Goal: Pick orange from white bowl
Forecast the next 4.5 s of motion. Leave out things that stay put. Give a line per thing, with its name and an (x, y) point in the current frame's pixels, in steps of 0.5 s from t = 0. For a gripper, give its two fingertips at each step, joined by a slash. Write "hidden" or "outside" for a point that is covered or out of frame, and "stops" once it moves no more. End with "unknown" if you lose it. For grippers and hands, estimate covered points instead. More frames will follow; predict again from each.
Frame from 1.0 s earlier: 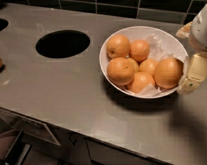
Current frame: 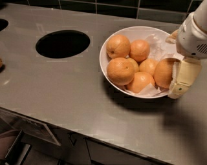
robot gripper: (167, 41)/(170, 96) (165, 48)/(168, 91) (172, 45)/(173, 85) (167, 51)/(168, 87) (161, 57)/(163, 90) (161, 58)/(162, 91) (160, 60)/(162, 91) (159, 63)/(161, 89) (159, 63)/(161, 89) (160, 61)/(161, 87)

